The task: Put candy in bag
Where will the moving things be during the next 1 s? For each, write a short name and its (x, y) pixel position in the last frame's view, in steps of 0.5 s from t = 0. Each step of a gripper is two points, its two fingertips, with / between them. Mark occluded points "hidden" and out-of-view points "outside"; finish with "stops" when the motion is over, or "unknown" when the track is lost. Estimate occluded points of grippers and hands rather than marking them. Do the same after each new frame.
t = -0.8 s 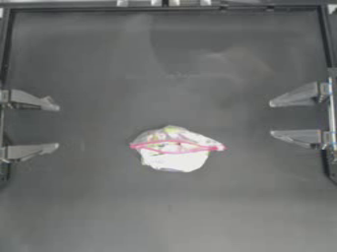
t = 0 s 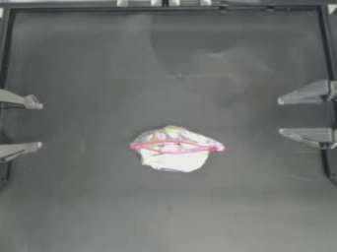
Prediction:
right gripper: (279, 102)/(280, 131) (285, 101)/(287, 131) (293, 100)/(295, 130)

